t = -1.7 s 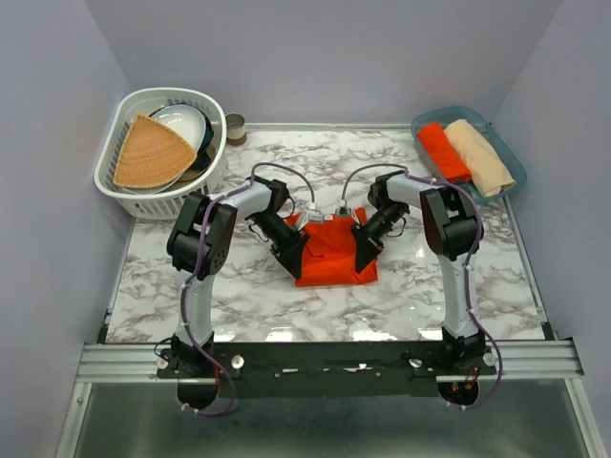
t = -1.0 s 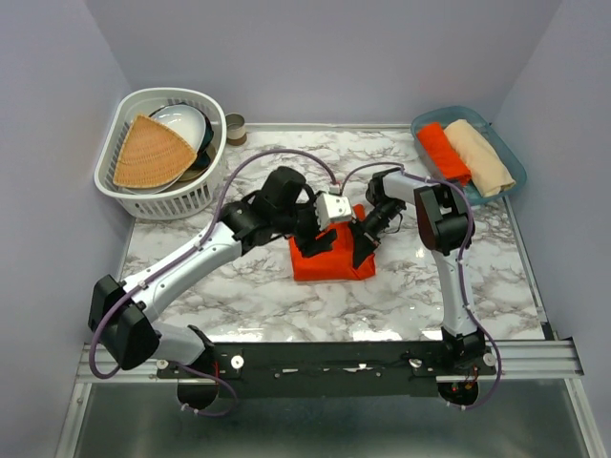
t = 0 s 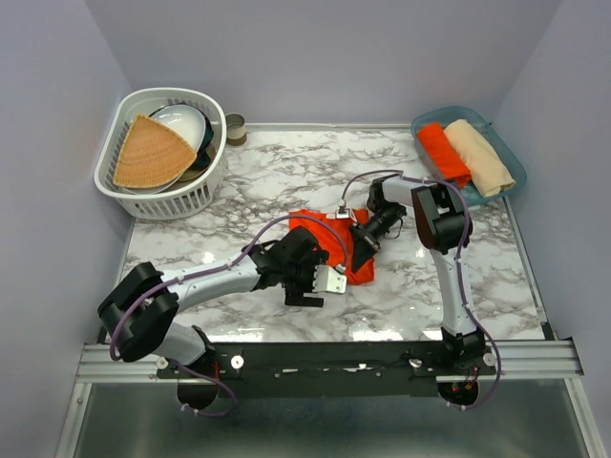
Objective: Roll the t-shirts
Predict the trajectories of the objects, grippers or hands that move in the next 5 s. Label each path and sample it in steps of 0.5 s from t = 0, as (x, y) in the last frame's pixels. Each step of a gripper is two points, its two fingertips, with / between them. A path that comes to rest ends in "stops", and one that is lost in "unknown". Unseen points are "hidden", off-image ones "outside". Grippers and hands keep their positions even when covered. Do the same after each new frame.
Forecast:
orange t-shirt: (332, 248) (332, 248) (331, 248) (330, 254) (321, 260) (316, 259) (318, 253) (327, 260) (329, 258) (322, 258) (326, 254)
robot's left gripper: (313, 270)/(309, 300) (311, 269)/(308, 296) (309, 275)/(309, 275) (305, 283)/(305, 283) (305, 291)/(305, 291) (305, 288)/(305, 288) (302, 276)/(302, 276) (302, 267)/(302, 267) (306, 255)/(306, 255) (288, 258)/(288, 260) (296, 250)/(293, 270)
robot's right gripper: (352, 271)/(352, 271) (352, 272)/(352, 272) (352, 272)/(352, 272) (383, 241)/(386, 227) (365, 305)/(358, 273) (349, 300)/(340, 269) (339, 271)/(338, 266) (347, 268)/(347, 267) (349, 266)/(348, 266) (341, 261)/(341, 260) (342, 254)/(342, 254)

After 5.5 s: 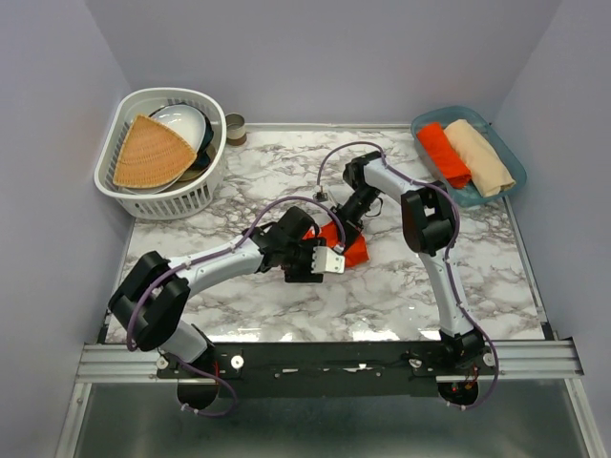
orange t-shirt: (326, 252) (326, 251) (327, 250) (326, 255) (318, 273) (317, 273) (319, 276) (323, 269) (325, 266) stops
robot's left gripper: (311, 257)/(309, 278) (302, 261)/(301, 281) (304, 265)/(304, 266) (306, 274)/(305, 276) (300, 291)/(300, 292) (298, 286)/(298, 287) (296, 279)/(296, 279) (299, 258)/(299, 259) (291, 232)/(292, 245) (309, 255)/(308, 267) (308, 257)/(309, 266)
robot's right gripper: (340, 252)/(340, 252) (340, 252)/(340, 252) (340, 253)/(342, 250) (370, 250)/(371, 221) (348, 289)/(340, 257) (345, 295)/(336, 268) (340, 279)/(338, 274) (345, 275)/(344, 272) stops

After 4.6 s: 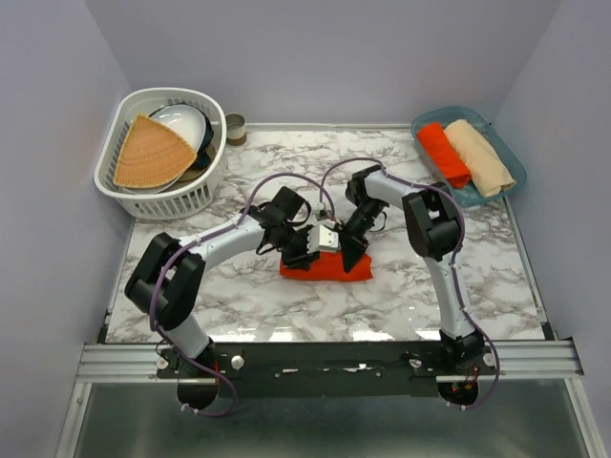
orange t-shirt: (326, 266) (328, 263) (331, 259) (331, 258) (328, 258) (321, 257) (319, 256) (319, 256) (320, 255) (342, 241) (418, 132)
robot's left gripper: (310, 258)/(309, 269) (309, 257)/(310, 265) (312, 257)/(313, 264) (314, 259)/(316, 264) (314, 260)/(315, 264) (308, 263)/(309, 266) (307, 265)/(307, 267) (305, 264)/(306, 266) (290, 224)/(291, 227) (262, 211)/(265, 216) (261, 206)/(264, 212)
robot's right gripper: (345, 271)/(344, 270) (349, 272)/(350, 268) (373, 257)/(378, 229) (347, 291)/(341, 259) (338, 279)/(331, 249) (331, 268)/(324, 245) (329, 267)/(319, 250) (321, 262)/(317, 256) (325, 259)/(322, 254) (337, 246)/(335, 241) (425, 137)/(429, 132)

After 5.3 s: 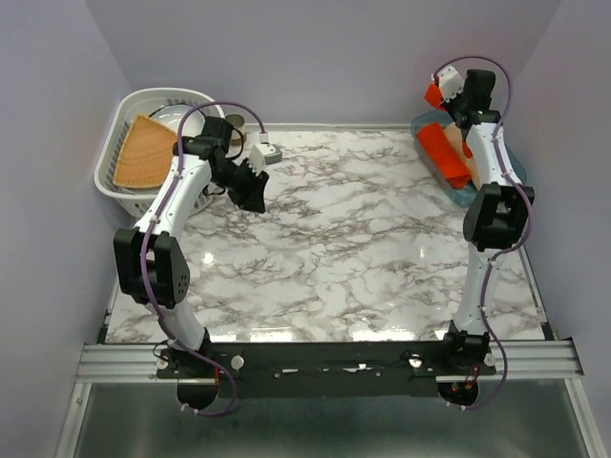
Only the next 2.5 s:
orange t-shirt: (453, 119) (465, 134) (468, 143) (465, 147) stops
robot's left gripper: (261, 205)/(265, 210) (264, 207)/(267, 212) (268, 204)/(272, 209) (270, 204)/(273, 209) (271, 197)/(275, 202) (256, 162)/(275, 179)
robot's right gripper: (460, 114)/(465, 110) (467, 132)/(471, 129) (462, 147)/(467, 144) (451, 154)/(464, 146) (451, 141)/(480, 128) (387, 155)/(412, 142)

